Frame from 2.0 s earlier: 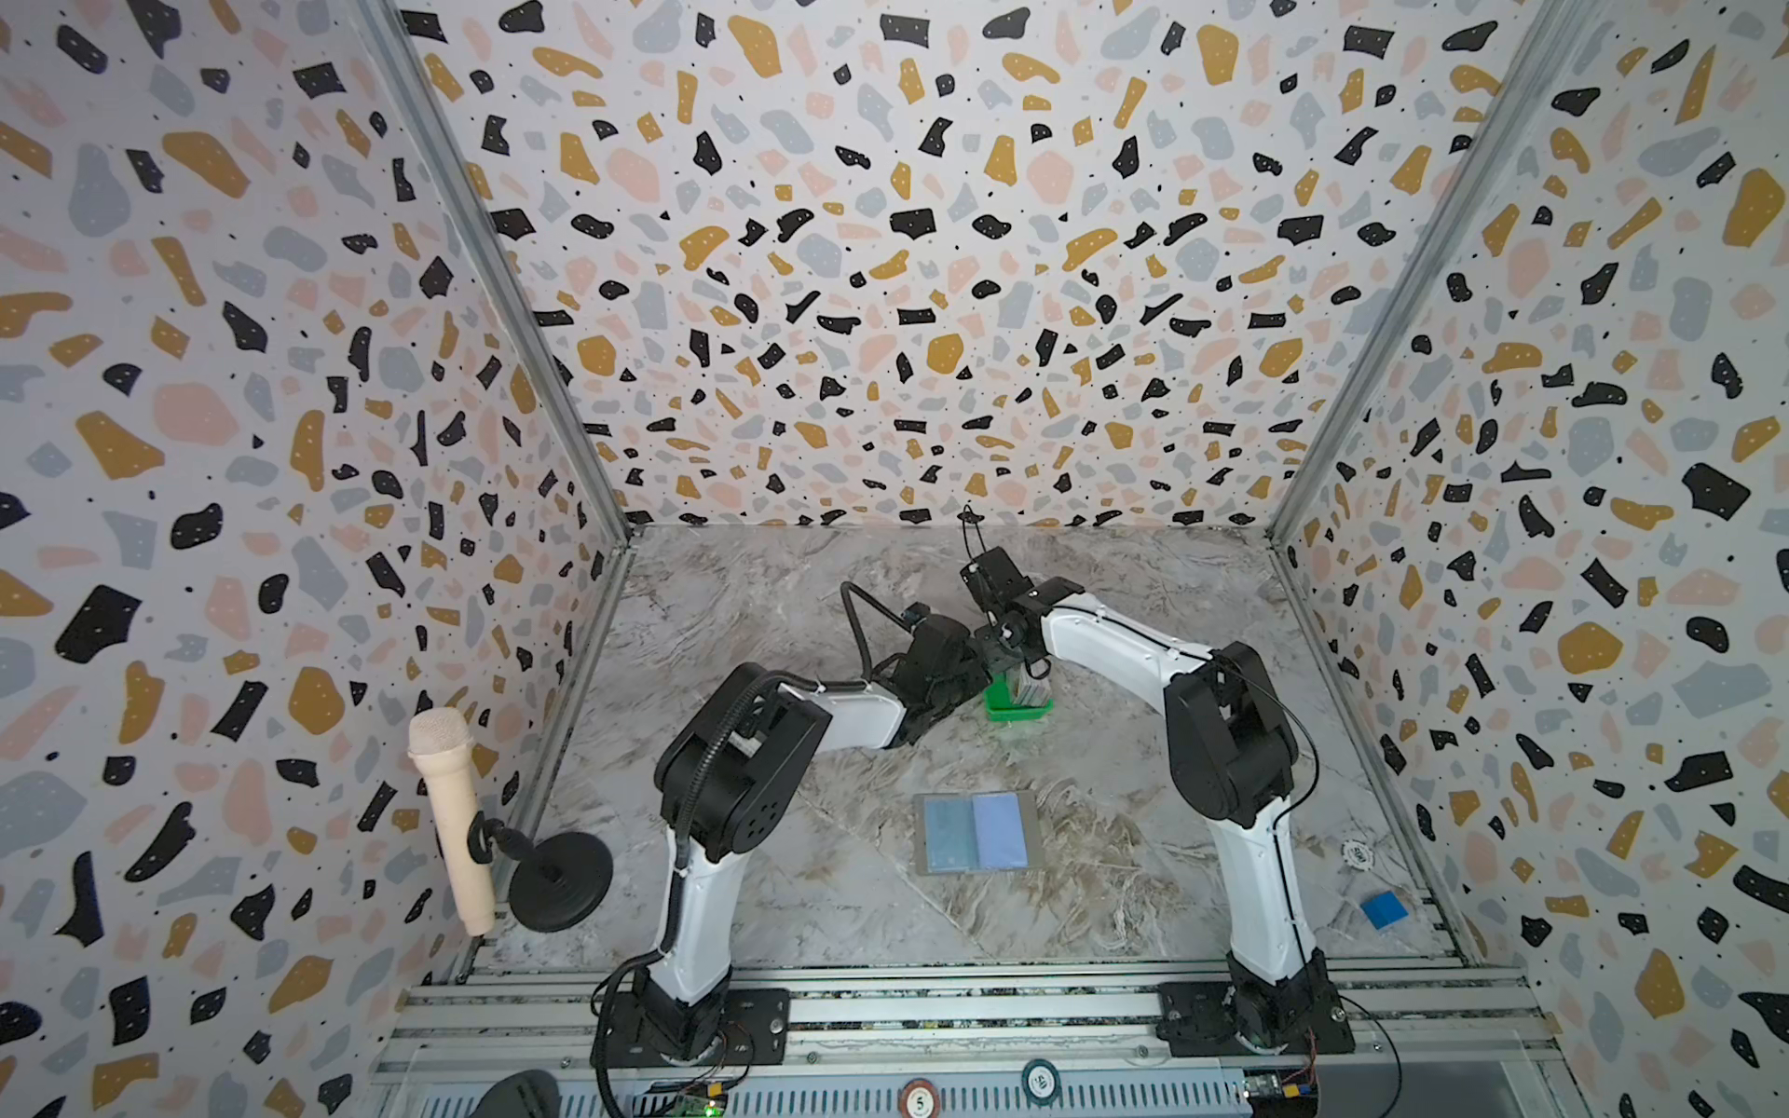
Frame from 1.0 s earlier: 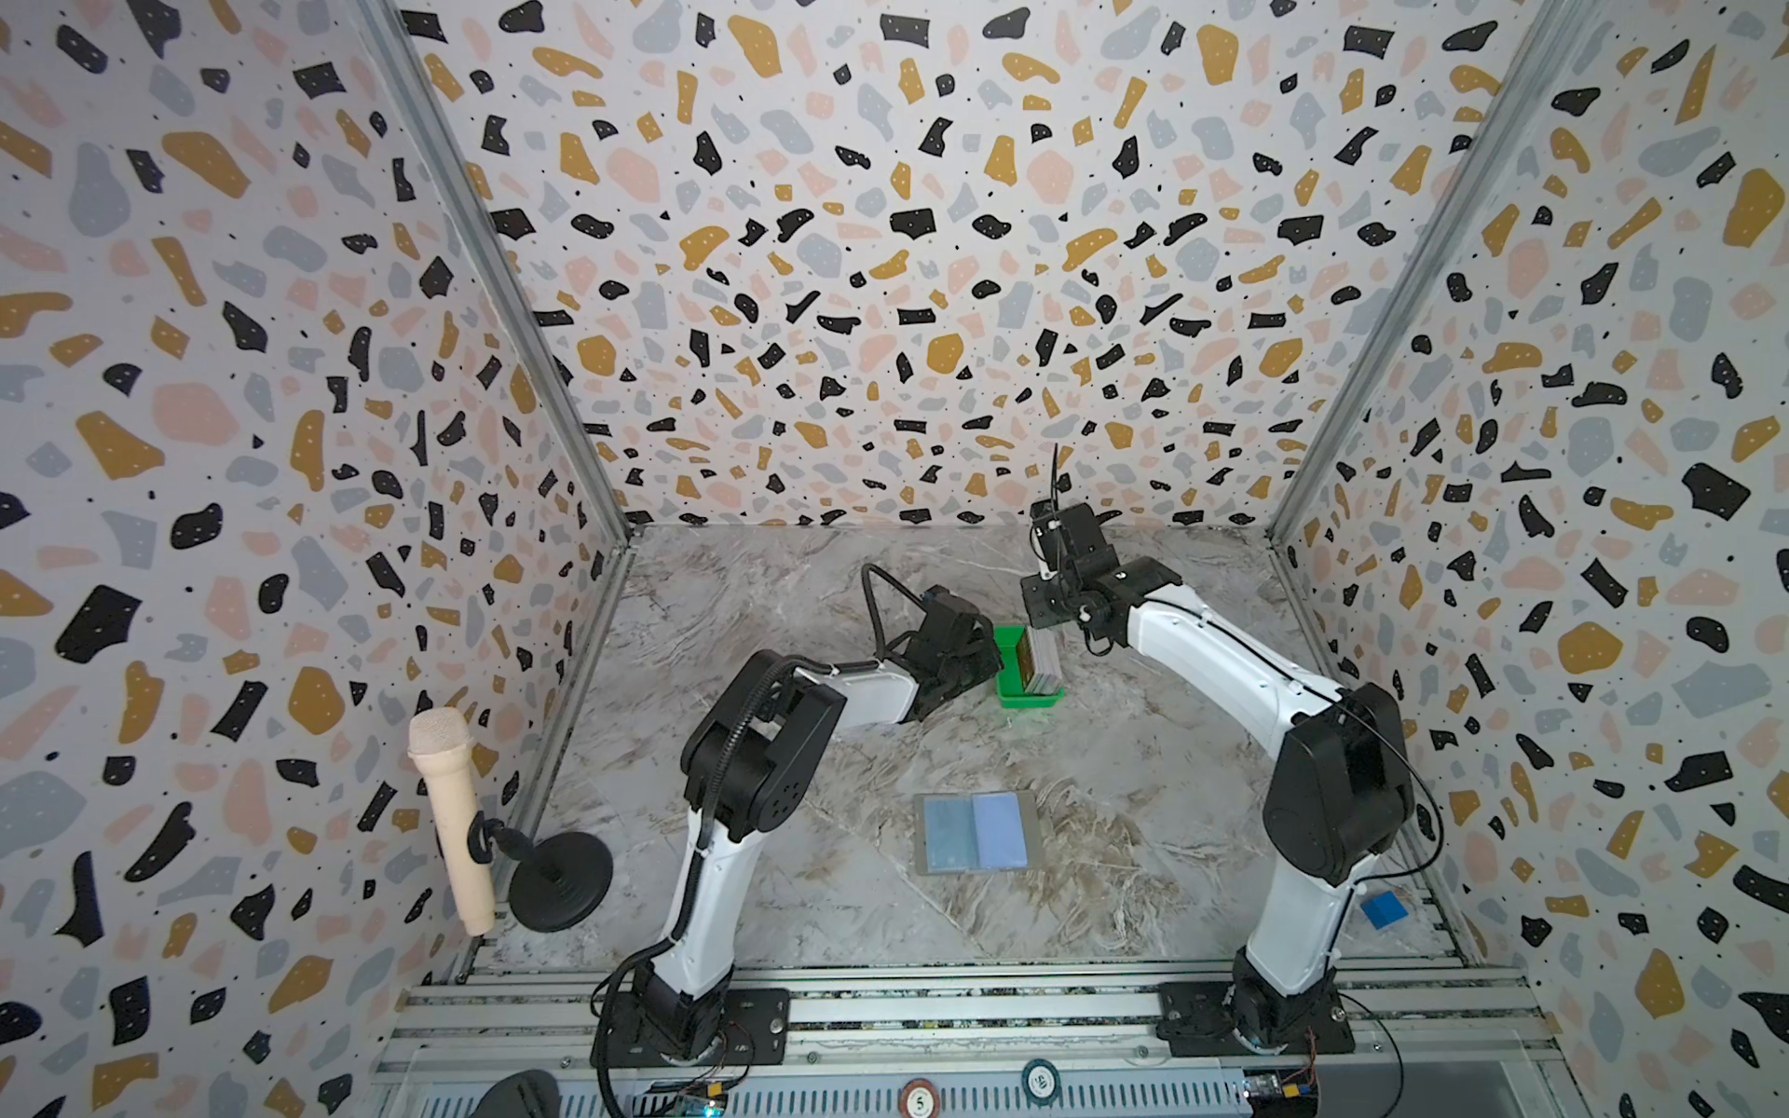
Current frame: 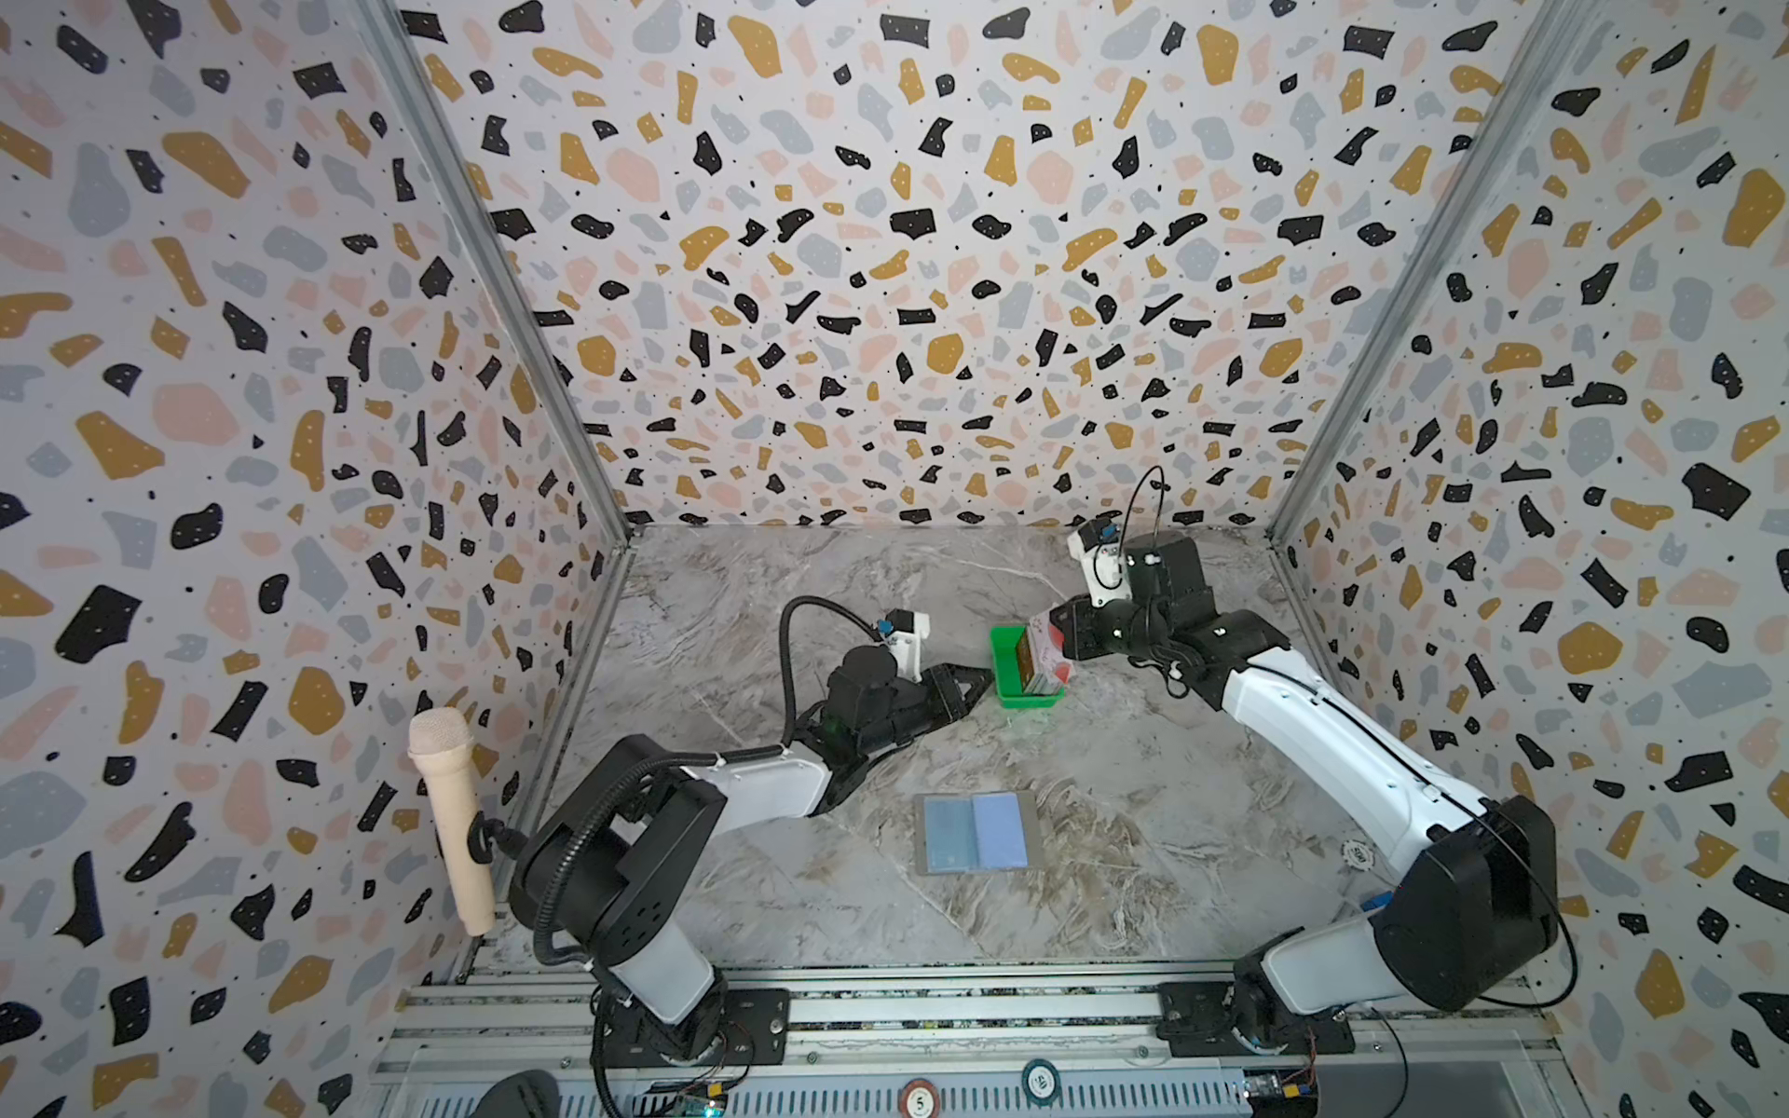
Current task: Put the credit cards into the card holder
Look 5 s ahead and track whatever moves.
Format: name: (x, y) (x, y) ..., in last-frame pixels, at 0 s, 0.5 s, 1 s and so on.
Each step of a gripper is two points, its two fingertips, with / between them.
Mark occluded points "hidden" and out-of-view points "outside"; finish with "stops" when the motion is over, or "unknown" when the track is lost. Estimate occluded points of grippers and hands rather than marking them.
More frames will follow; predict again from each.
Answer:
white card with red circles: (1045, 648) (1032, 665) (1028, 659) (1025, 660) (1024, 669) (1039, 662) (1079, 652) (1077, 665) (1045, 731) (1000, 820) (990, 840)
white card with faint pattern: hidden hidden (1017, 660) (1017, 664) (1017, 679) (1010, 676) (996, 666) (1016, 654) (999, 657) (962, 682) (946, 706)
robot's left gripper: (981, 680)/(992, 675) (996, 646)/(1000, 641) (992, 649)/(996, 645) (995, 652)/(996, 652) (998, 653)/(998, 651) (989, 649)/(989, 649) (973, 642)/(974, 642) (1000, 624)/(1000, 623) (976, 630)/(976, 630) (929, 655)/(929, 655) (919, 679)/(920, 679)
robot's right gripper: (1050, 616)/(1050, 616) (1027, 634)/(1028, 634) (1023, 626)/(1023, 626) (1017, 627)/(1017, 627) (1014, 641)/(1015, 641) (1018, 637)/(1019, 637) (1081, 614)/(1081, 614) (1079, 623)/(1079, 623) (1048, 698)/(1048, 698) (979, 808)/(979, 808) (975, 812)/(999, 801)

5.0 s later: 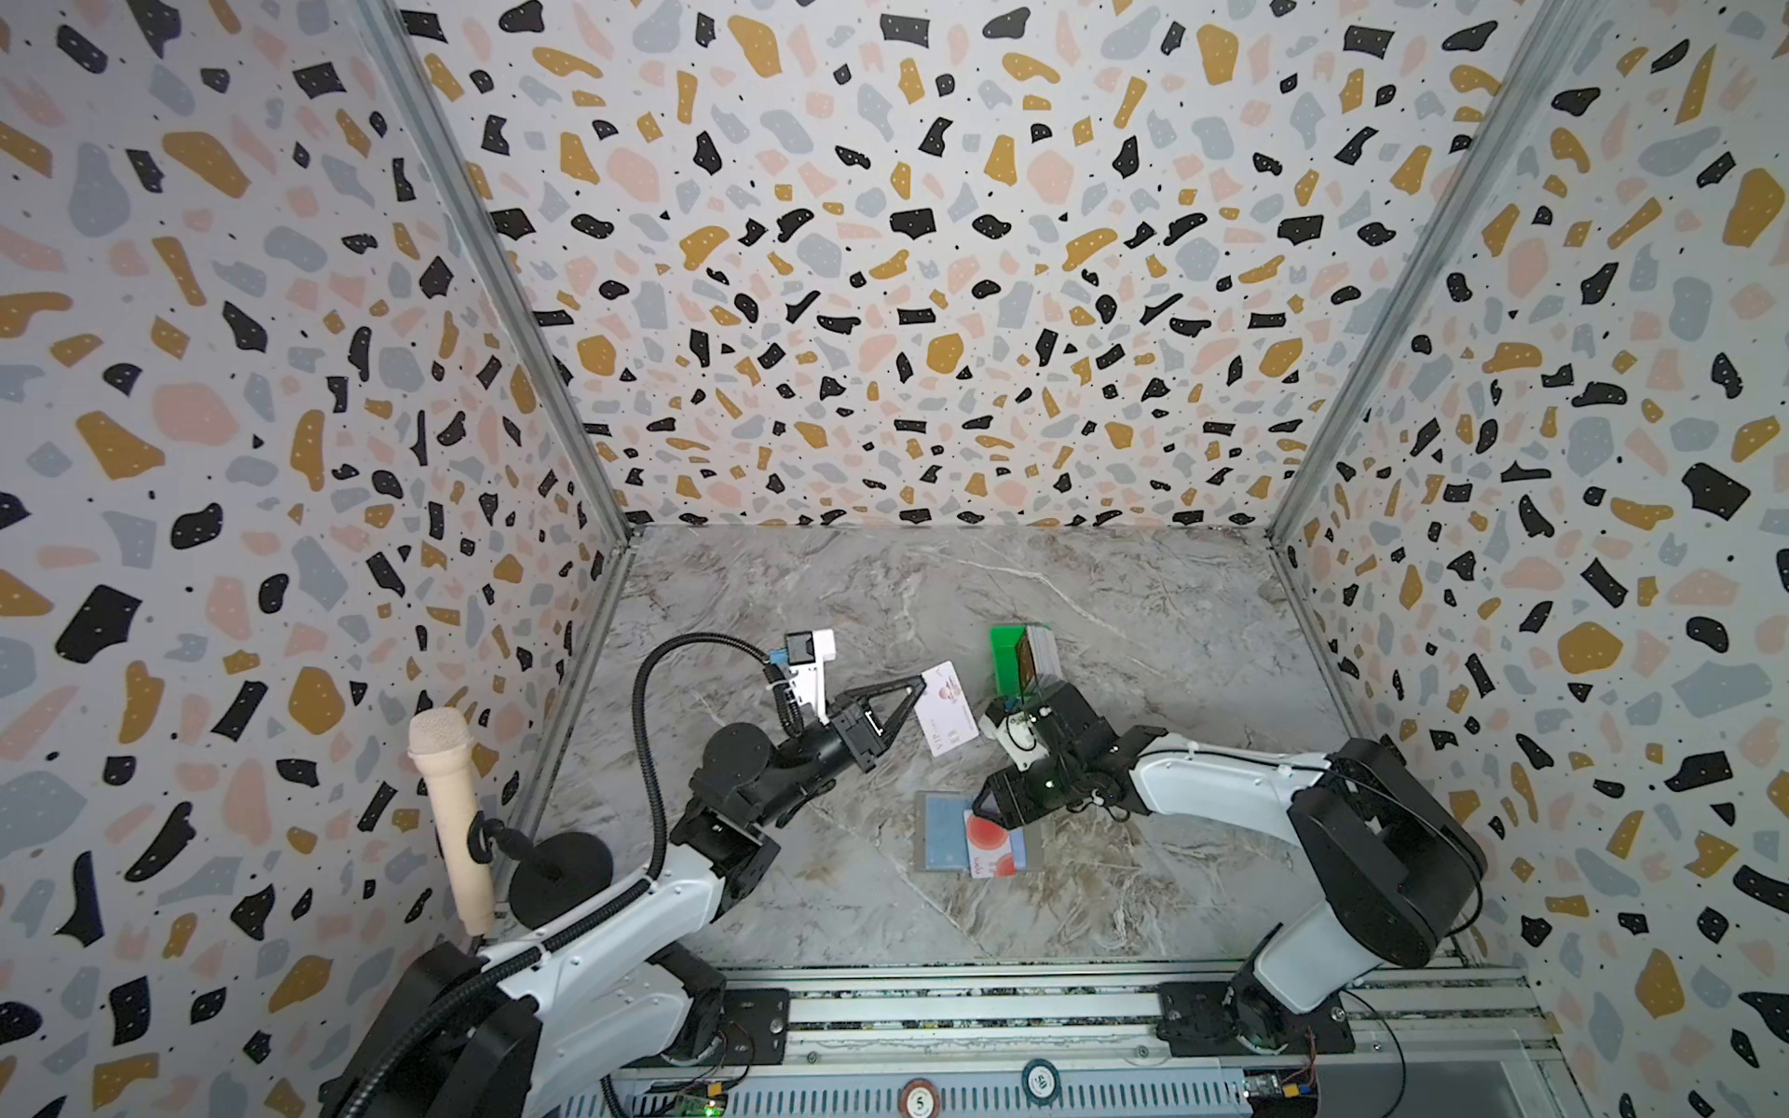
white card with faint pattern: (945, 707) (950, 724) (959, 727) (956, 727) (965, 724) (1040, 654) hidden hidden hidden hidden (1043, 654)
robot's left gripper: (919, 679)/(919, 679) (926, 693)/(927, 693) (934, 693)/(934, 693) (936, 698)/(936, 698) (937, 697)/(941, 700) (909, 699)/(921, 703) (905, 717)/(917, 721) (903, 721)/(916, 725) (927, 758)/(941, 760) (972, 820)/(975, 821) (964, 842)/(965, 842)
robot's right gripper: (974, 810)/(1000, 798) (985, 739)/(1009, 719) (973, 749)/(990, 727) (964, 740)/(977, 715) (972, 721)/(972, 721) (1031, 644)/(1032, 644) (1015, 642)/(1016, 642) (990, 657)/(1005, 653) (972, 691)/(1002, 681) (989, 840)/(1015, 830) (993, 840)/(1017, 833)

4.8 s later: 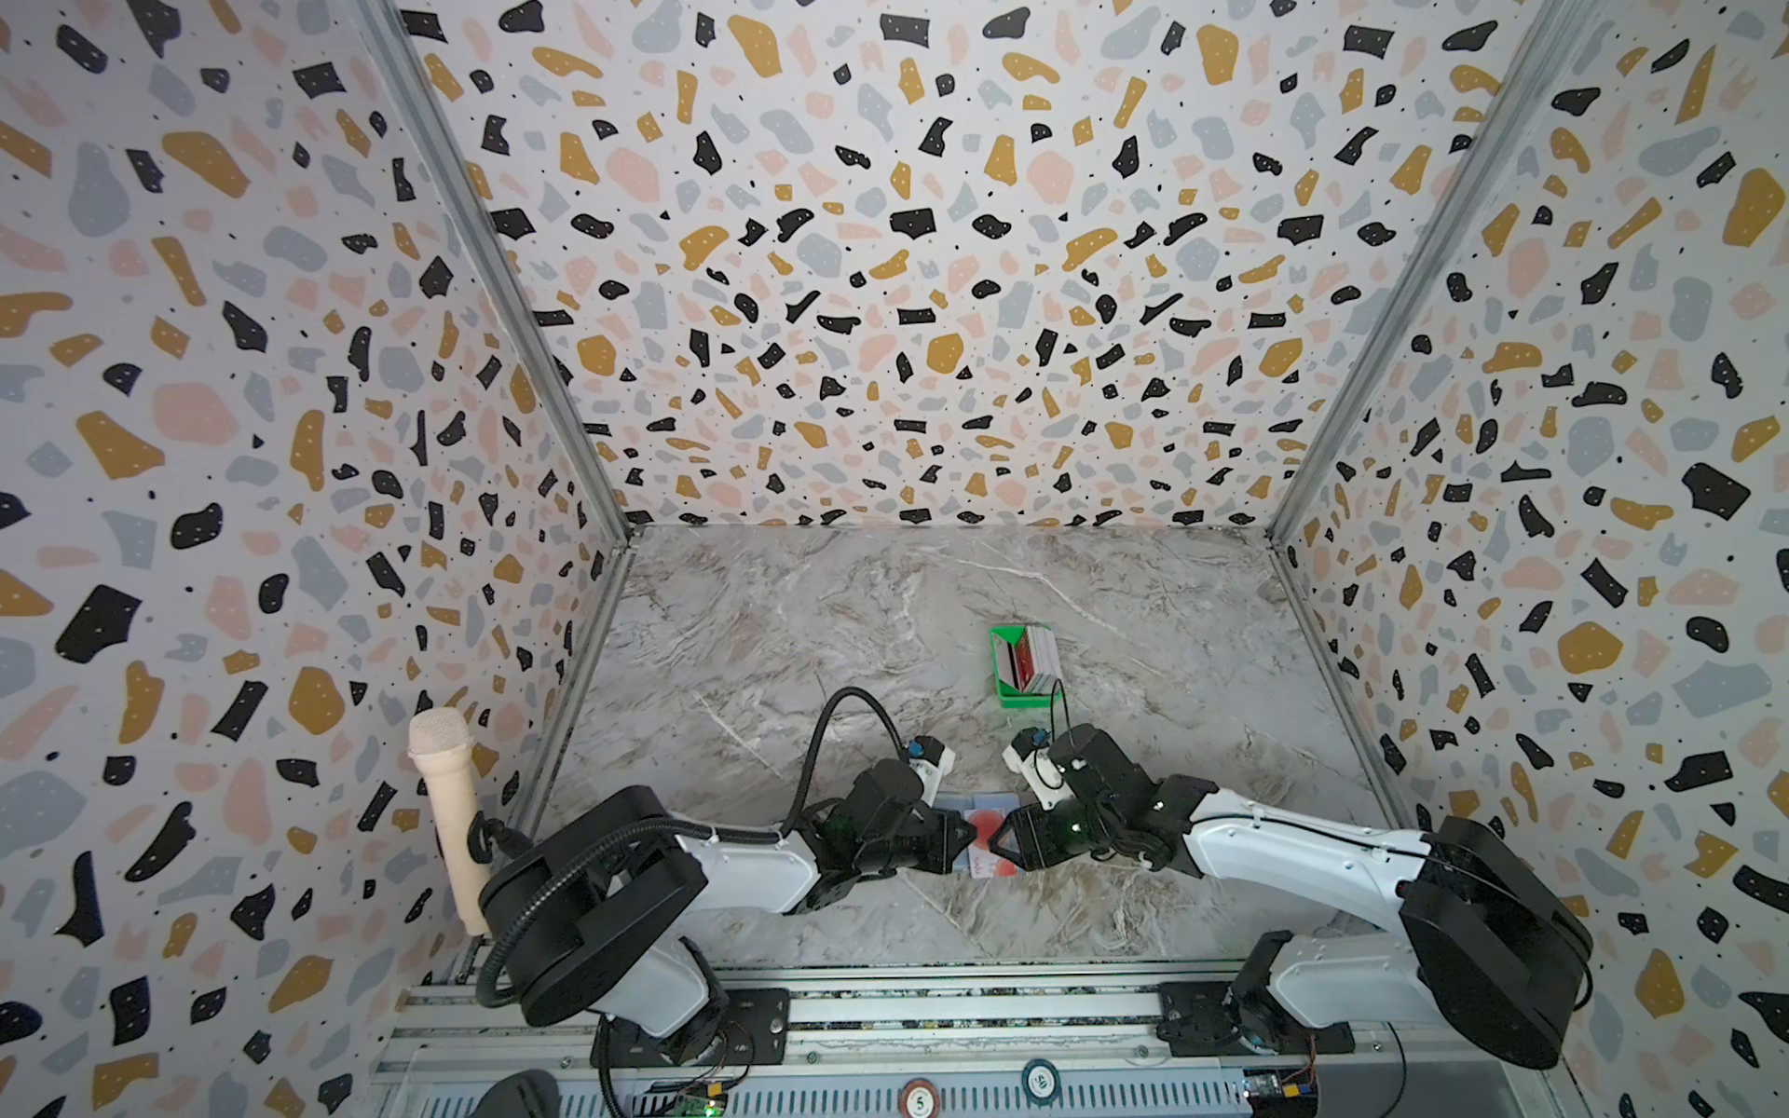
white card with red circles: (989, 841) (995, 844) (995, 841) (993, 815) (992, 800) stops
robot's left gripper: (973, 833)/(974, 833) (968, 839)/(969, 839) (972, 838)/(973, 838) (937, 788)/(938, 788) (920, 824)/(921, 824) stops
robot's right gripper: (990, 845)/(1015, 837) (993, 839)/(1017, 833) (992, 840)/(1007, 837) (992, 809)/(993, 809) (996, 806)/(997, 806) (992, 802)/(993, 802) (990, 803)/(990, 803) (986, 806)/(987, 806) (989, 808)/(989, 808) (987, 796)/(988, 796) (987, 793)/(988, 793)

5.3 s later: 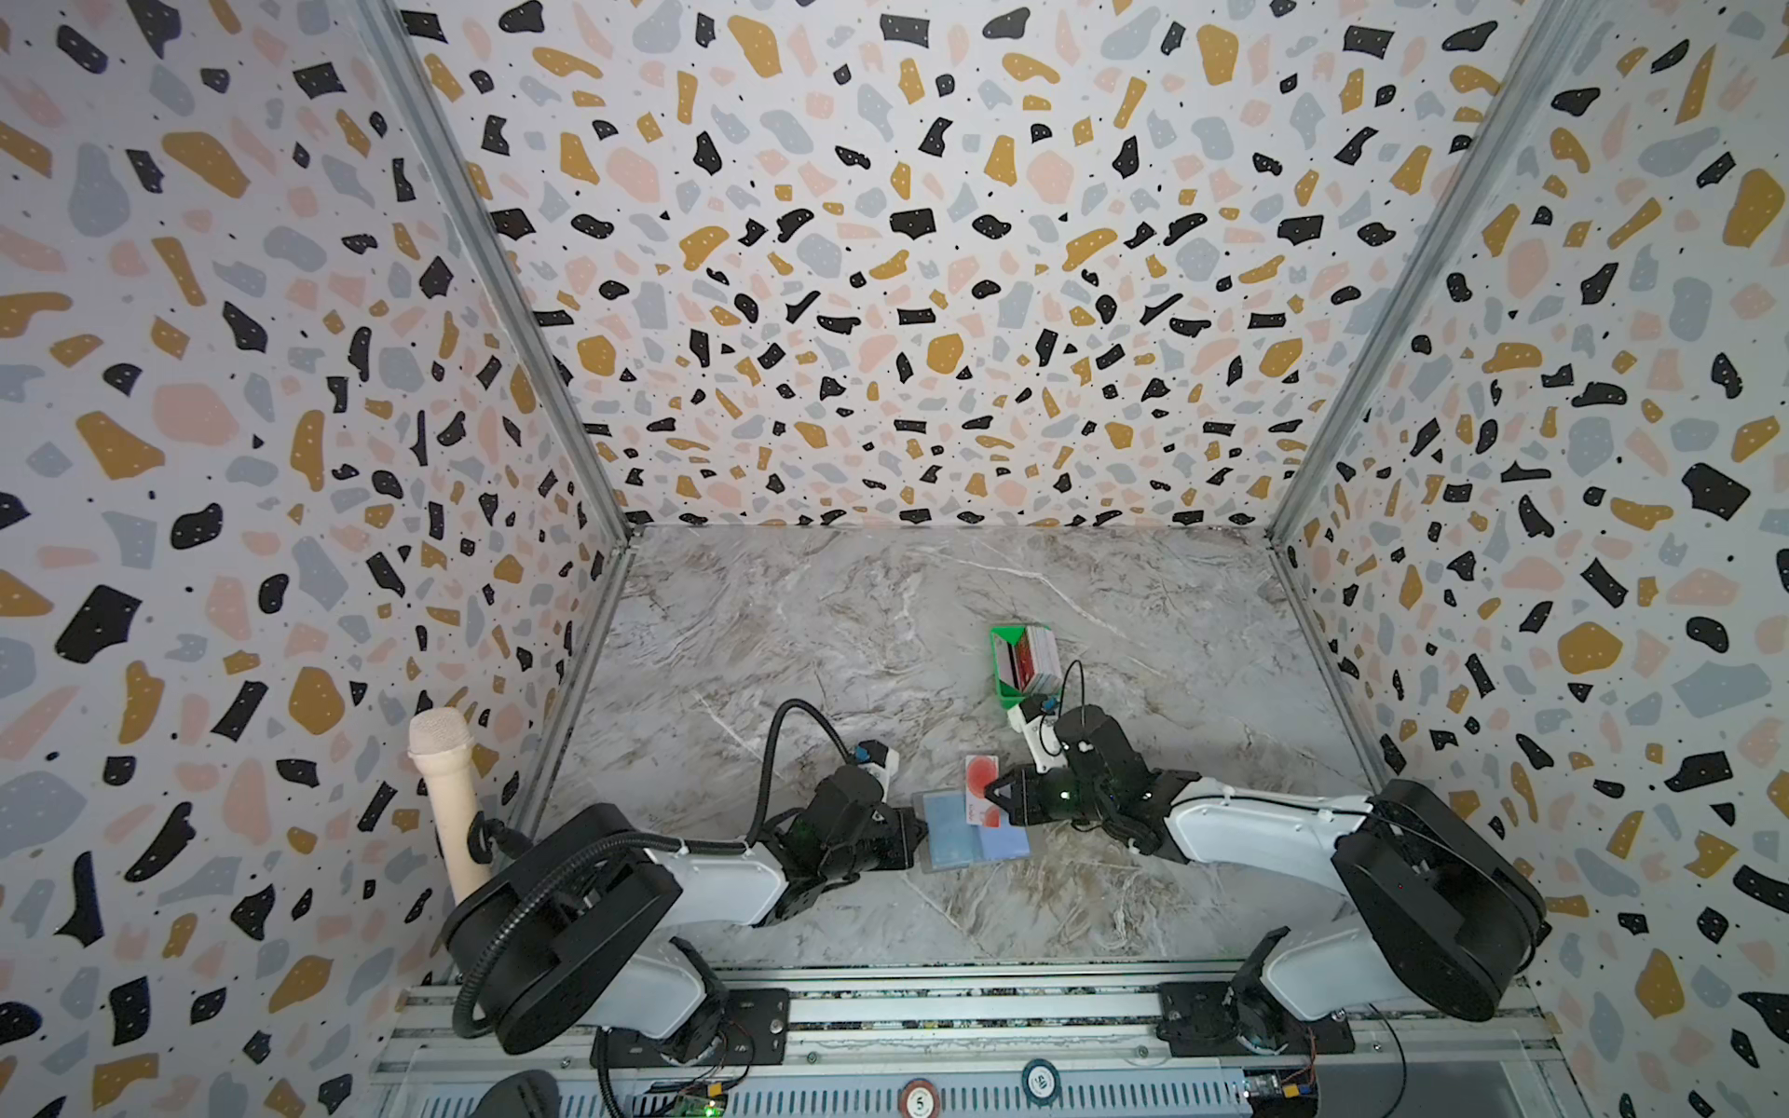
white card with red circles: (984, 788) (985, 794) (987, 808) (987, 818) (987, 825) (987, 825) (986, 828) stops
robot's right gripper: (987, 791)/(988, 791) (989, 792)/(989, 792) (989, 809)/(990, 809) (992, 819)/(993, 819) (992, 827)/(993, 827) (993, 829)/(994, 829) (992, 832)/(992, 832) (982, 830)/(982, 830) (968, 827)/(1006, 827) (1005, 812)/(1005, 812) (988, 823)/(988, 823)

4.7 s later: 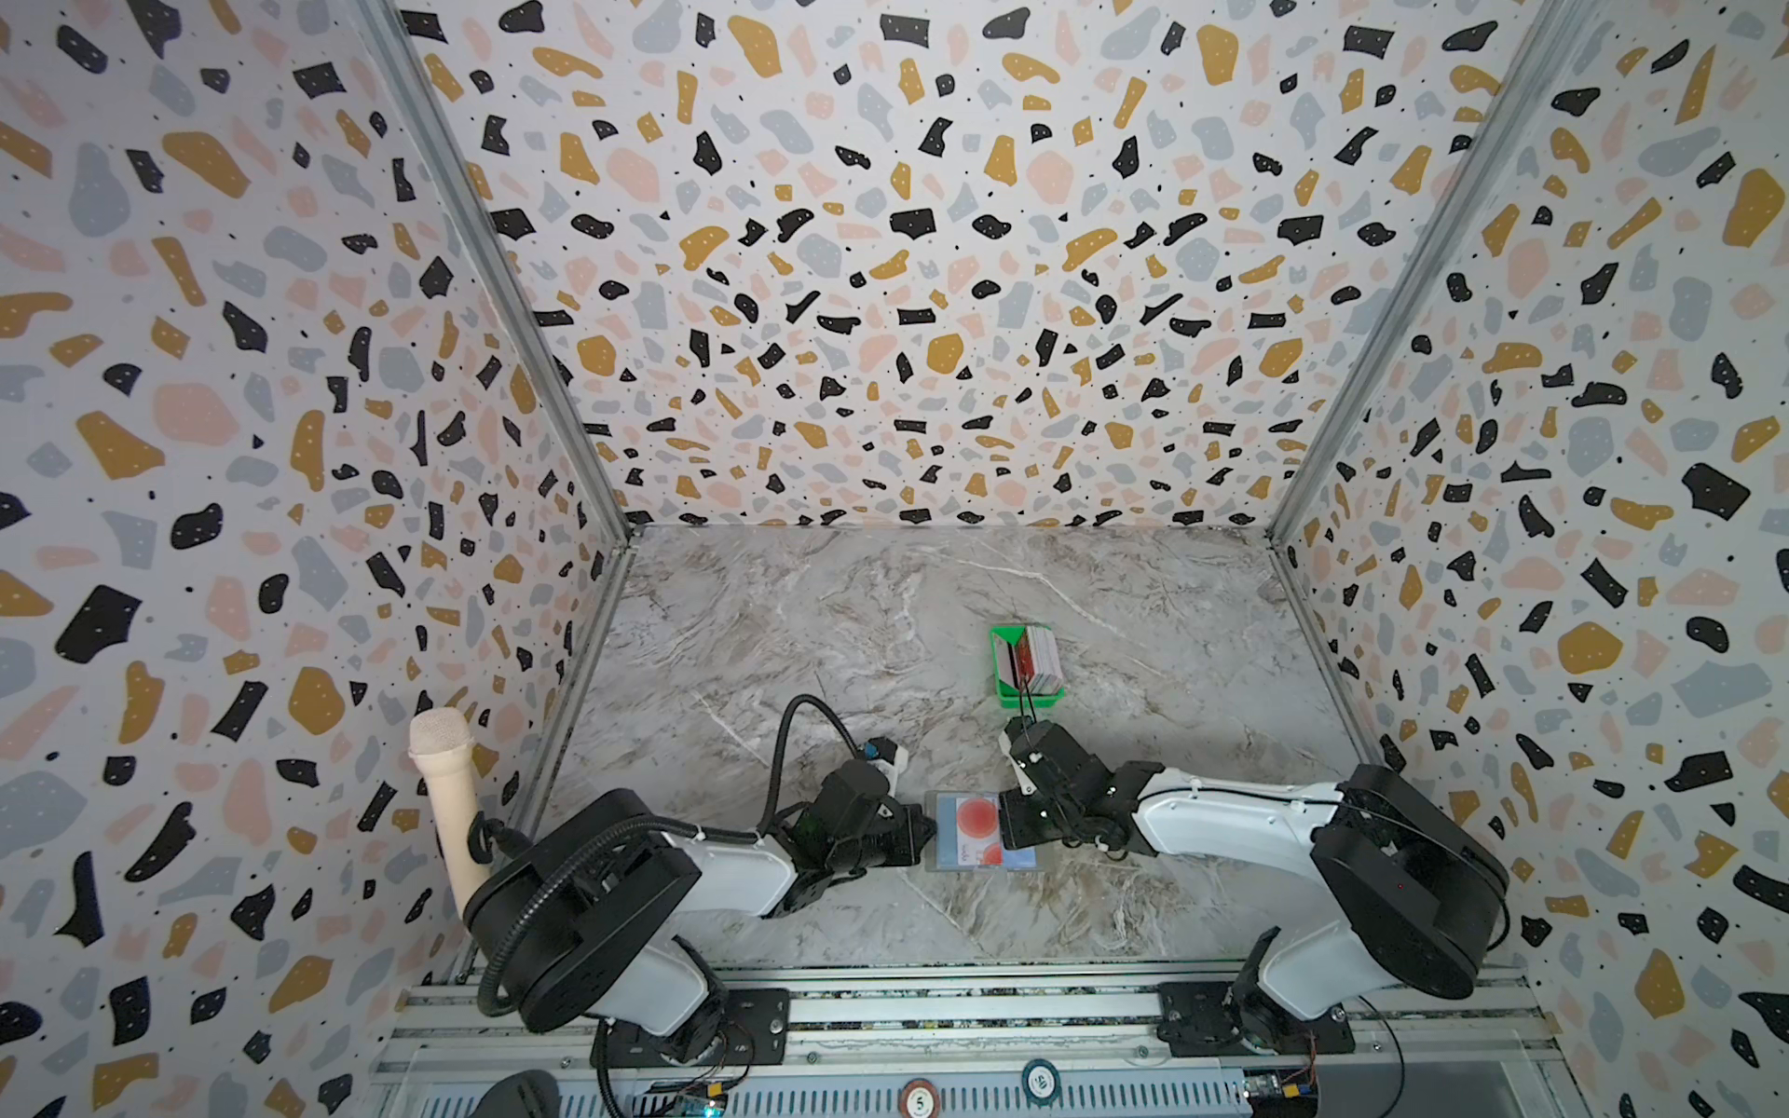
robot's right gripper: (1002, 820)/(1003, 820) (977, 827)/(978, 827) (972, 824)/(987, 819) (991, 807)/(1014, 797) (1000, 817)/(1024, 806) (1007, 812)/(1031, 801) (1016, 811)/(1017, 810) (1003, 809)/(1005, 809) (976, 816)/(994, 807) (956, 818)/(980, 809) (1001, 806)/(1021, 798)

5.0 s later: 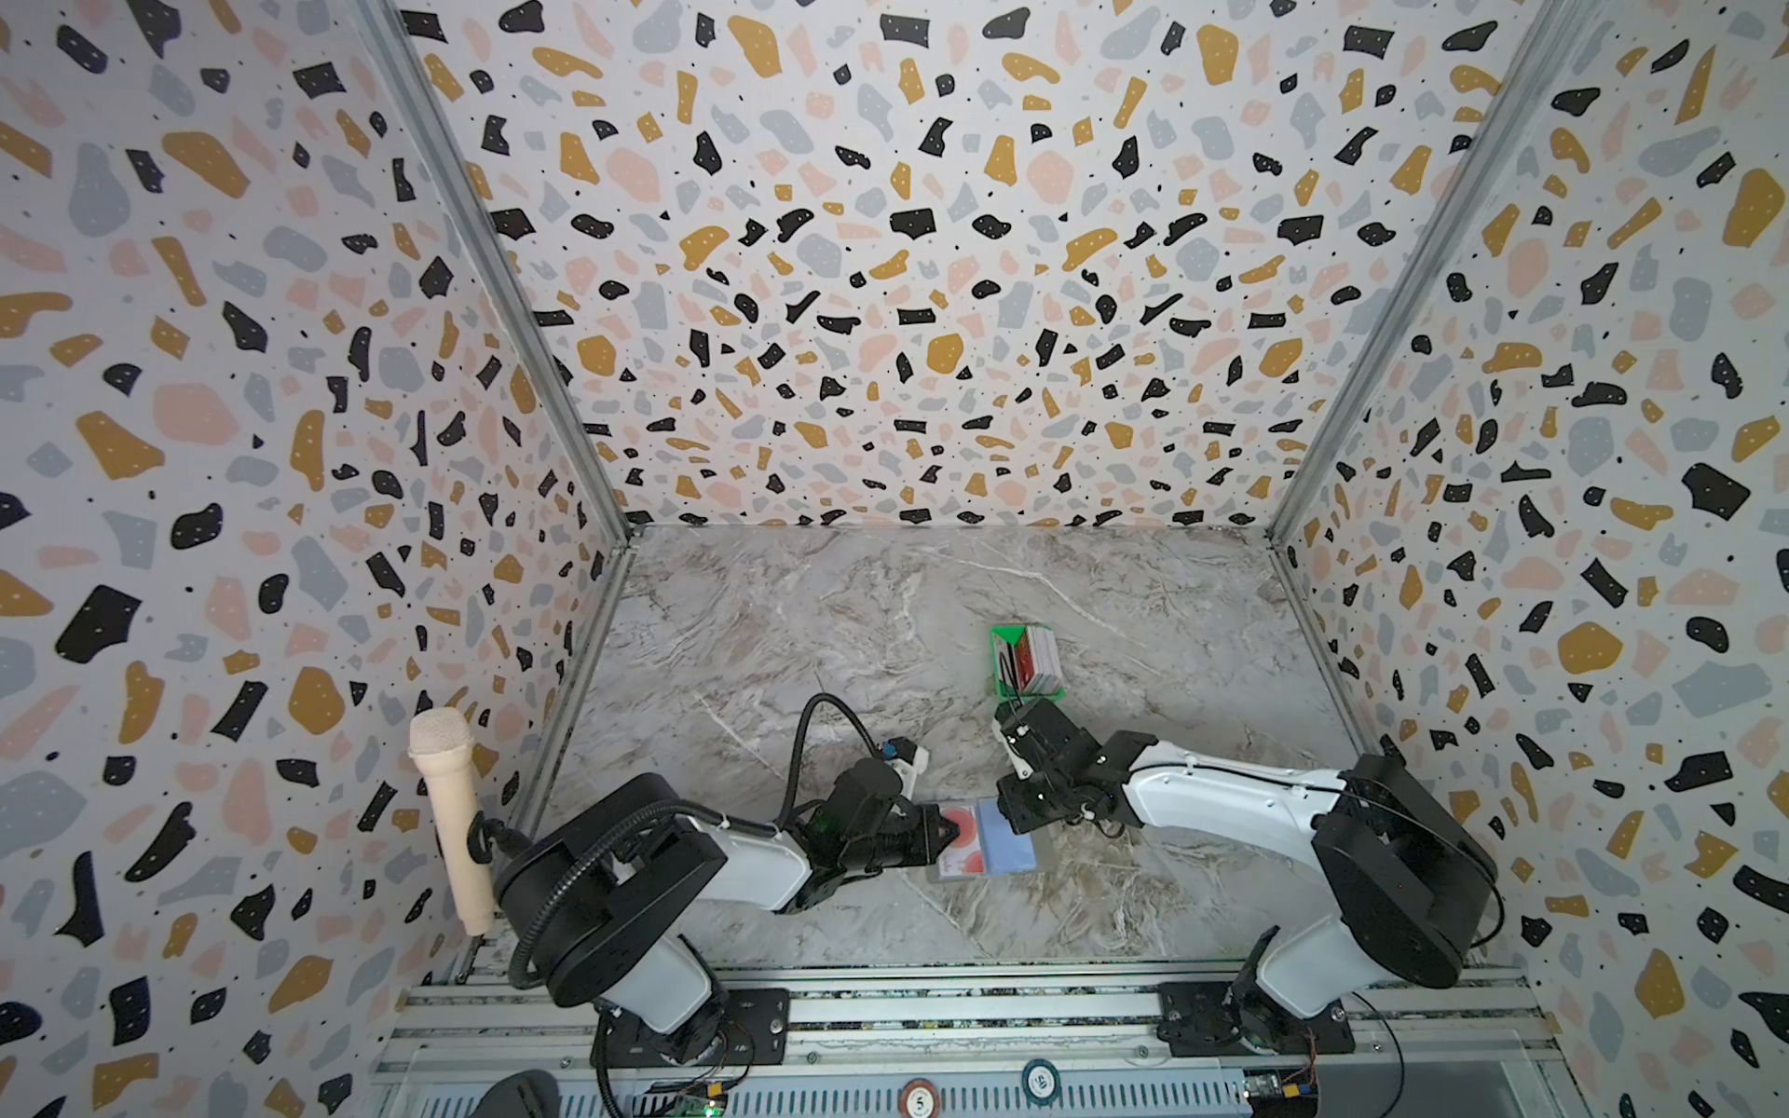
robot's left gripper: (956, 833)/(957, 833) (957, 833)/(958, 833) (956, 832)/(957, 832) (933, 823)/(934, 823) (935, 839)/(936, 839) (938, 840)/(938, 840) (938, 840)/(939, 840) (932, 833)/(933, 833) (919, 807)/(920, 807) (950, 822)/(951, 822) (945, 811)/(947, 811)
robot's right gripper: (1001, 806)/(1021, 798) (1011, 812)/(1012, 812) (993, 810)/(994, 809) (997, 806)/(998, 805) (970, 816)/(982, 809) (954, 825)/(981, 811) (972, 818)/(988, 810) (933, 822)/(943, 817) (944, 793)/(960, 786) (965, 840)/(971, 837) (980, 736)/(1010, 727)

